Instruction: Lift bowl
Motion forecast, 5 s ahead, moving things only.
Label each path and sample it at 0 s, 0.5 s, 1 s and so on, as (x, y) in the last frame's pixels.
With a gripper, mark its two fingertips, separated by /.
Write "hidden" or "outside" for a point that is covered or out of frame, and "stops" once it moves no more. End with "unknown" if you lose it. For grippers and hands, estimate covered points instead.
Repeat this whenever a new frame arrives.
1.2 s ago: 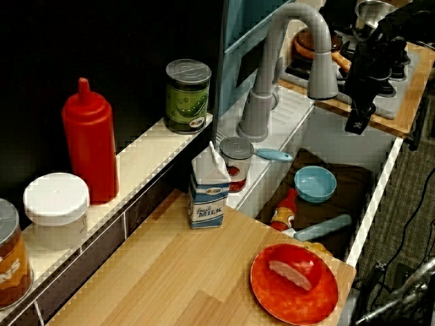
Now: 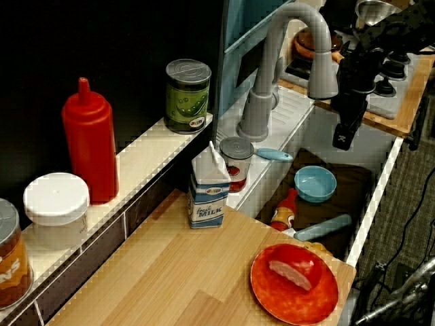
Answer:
black robot gripper: (341, 149)/(345, 130) (340, 159)/(344, 139) (337, 167)/(340, 147) (331, 173)/(335, 153) (326, 179)/(329, 158) (315, 183)/(318, 162) (312, 189)/(315, 169) (311, 194)/(314, 174) (310, 200)/(313, 180) (309, 206)/(313, 187) (311, 207)/(313, 193)

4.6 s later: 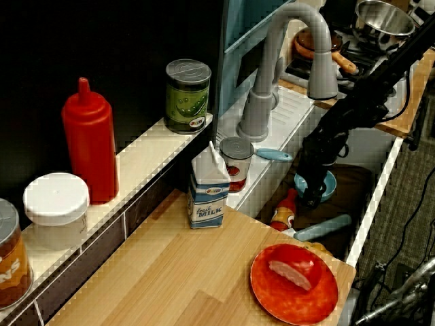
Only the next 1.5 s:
light blue bowl: (315, 184) (316, 183) (318, 179) (324, 171)
black robot gripper: (309, 207)/(313, 188) (311, 207)/(313, 194) (314, 204)/(316, 195) (320, 198)/(321, 189)

